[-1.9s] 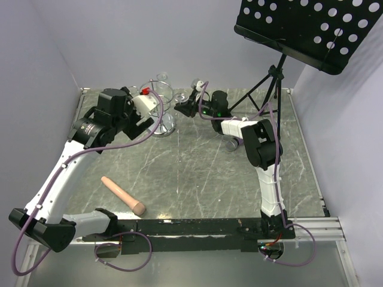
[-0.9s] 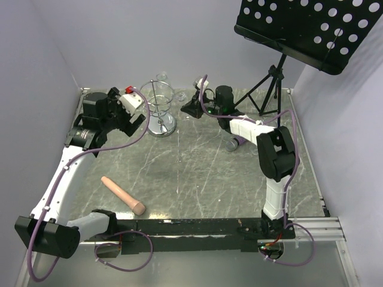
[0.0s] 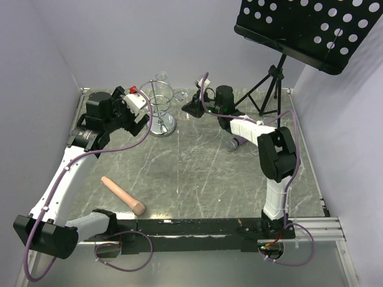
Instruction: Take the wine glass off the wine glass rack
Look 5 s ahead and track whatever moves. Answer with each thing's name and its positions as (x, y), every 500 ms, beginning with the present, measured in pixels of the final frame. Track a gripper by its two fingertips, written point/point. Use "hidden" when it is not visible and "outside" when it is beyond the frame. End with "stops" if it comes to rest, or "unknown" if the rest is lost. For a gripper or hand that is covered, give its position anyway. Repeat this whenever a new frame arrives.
clear wine glass: (184, 106) (186, 105) (187, 104) (190, 100) (196, 108) (197, 115) (197, 119) (195, 121) (196, 123) (199, 138) (201, 154)
robot's left gripper: (129, 102)/(145, 120) (127, 101)/(144, 118) (127, 99)/(145, 117) (132, 91)/(149, 110) (157, 88)/(169, 109) (168, 82)/(180, 104) (179, 84)/(189, 105) (187, 89)/(194, 107) (192, 97)/(195, 105) (197, 107)/(197, 108) (199, 125)/(199, 125)
robot's right gripper: (182, 108)/(183, 107) (181, 106)/(182, 105) (182, 105)/(183, 105) (188, 100)/(188, 100) (191, 108)/(192, 108) (193, 114)/(193, 114) (190, 120)/(190, 119) (187, 122)/(188, 121) (187, 121)/(188, 121) (189, 126)/(190, 126) (192, 143)/(193, 142)

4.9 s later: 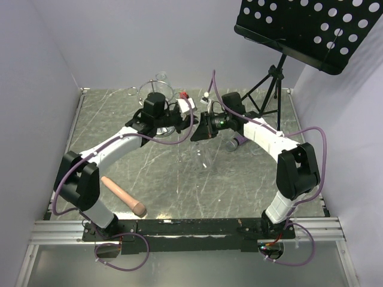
clear wine glass: (201, 151) (199, 162) (197, 172) (199, 173) (200, 172) (201, 170) (202, 167) (202, 166) (202, 164) (209, 159) (232, 148)
robot's left gripper: (198, 121)/(199, 122) (197, 141)/(197, 142) (196, 150)/(197, 150) (197, 158)/(198, 159) (201, 158)/(202, 158) (204, 157)/(204, 157) (206, 156)/(206, 156) (205, 156)/(206, 156) (202, 156)/(207, 155) (197, 153)/(206, 153) (188, 156)/(196, 161)
robot's right gripper: (191, 139)/(192, 139) (192, 146)/(197, 144) (204, 147)/(213, 139) (217, 167)/(222, 148) (219, 184)/(214, 163) (213, 182)/(205, 162) (209, 178)/(201, 160) (208, 178)/(201, 162) (210, 180)/(203, 162) (212, 170)/(212, 151) (226, 152)/(235, 136)

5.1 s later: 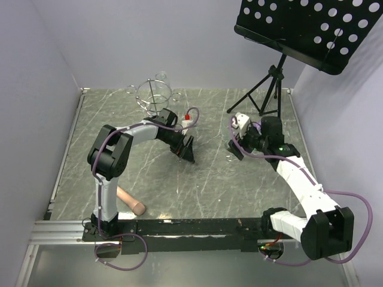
robot's left gripper: (187, 156)/(194, 162) (184, 153)/(191, 159) (182, 151)/(190, 158) (182, 151)/(189, 158) (181, 152)/(189, 158) (181, 152)/(189, 158) (181, 151)/(189, 158) (188, 145)/(193, 157) (181, 143)/(183, 159) (152, 139)/(158, 157) (118, 109)/(135, 118)
robot's right gripper: (229, 149)/(239, 134) (238, 142)/(250, 131) (239, 140)/(252, 131) (237, 141)/(250, 131) (236, 145)/(248, 135) (235, 146)/(247, 135) (233, 139)/(246, 127) (230, 122)/(245, 113) (220, 108)/(236, 99) (202, 106)/(218, 98) (191, 93)/(207, 84)

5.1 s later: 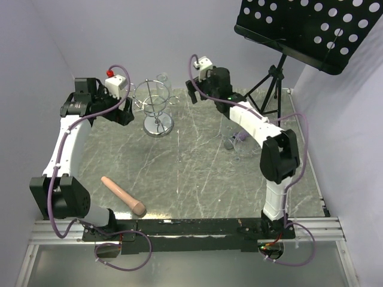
clear wine glass: (164, 87) (164, 87) (168, 90) (174, 97) stops
robot's left gripper: (117, 109)/(134, 118) (112, 105)/(130, 113) (106, 99)/(126, 105) (103, 94)/(123, 99) (99, 94)/(120, 98) (102, 101)/(122, 105) (98, 101)/(119, 107) (100, 103)/(120, 110) (100, 103)/(121, 110) stops
robot's right gripper: (189, 93)/(205, 83) (181, 91)/(197, 80) (173, 102)/(187, 88) (168, 110)/(182, 96) (173, 120)/(186, 105) (185, 112)/(195, 98) (178, 110)/(186, 96) (172, 103)/(180, 91) (170, 105)/(176, 93) (170, 104)/(175, 94) (172, 104)/(179, 93)

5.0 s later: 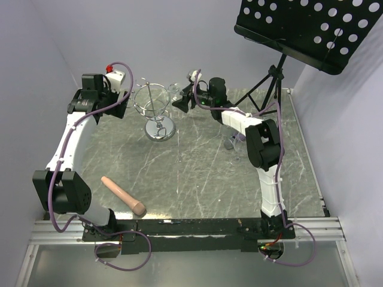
clear wine glass: (176, 97) (178, 95) (182, 92) (186, 93) (186, 88) (185, 97) (179, 100) (179, 103) (181, 105) (187, 121) (192, 153)
robot's left gripper: (102, 102)/(123, 110) (101, 102)/(122, 110) (101, 102)/(122, 110) (100, 86)/(123, 95) (124, 77)/(142, 96) (163, 81)/(172, 107) (172, 83)/(180, 105) (177, 91)/(180, 98) (182, 92)/(182, 93) (187, 111)/(188, 112) (195, 146)/(195, 146)
robot's right gripper: (172, 104)/(178, 93) (173, 99)/(180, 90) (175, 95)/(185, 87) (180, 100)/(191, 94) (181, 97)/(189, 84) (183, 113)/(188, 100) (175, 116)/(179, 104) (173, 116)/(178, 104) (173, 116)/(179, 105) (180, 133)/(186, 126) (190, 165)/(196, 161)

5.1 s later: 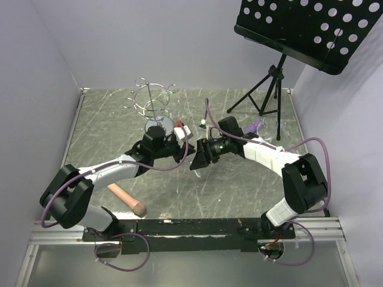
clear wine glass: (193, 161) (190, 164) (185, 167) (182, 170) (181, 170) (182, 166) (182, 161) (190, 164) (201, 145) (211, 144) (215, 144)
robot's left gripper: (194, 150)/(195, 150) (188, 154)/(188, 155) (183, 157)/(183, 157) (181, 166)/(181, 166) (178, 162)/(178, 162) (179, 162)/(179, 162) (176, 163)/(179, 162) (167, 164)/(177, 163) (164, 165)/(174, 168) stops
robot's right gripper: (191, 168)/(197, 165) (187, 170)/(194, 168) (183, 168)/(190, 163) (191, 169)/(195, 156) (190, 178)/(193, 164) (185, 166)/(188, 158) (183, 157)/(184, 156) (192, 159)/(192, 158) (201, 137)/(201, 137) (212, 138)/(212, 137) (218, 141)/(218, 140)

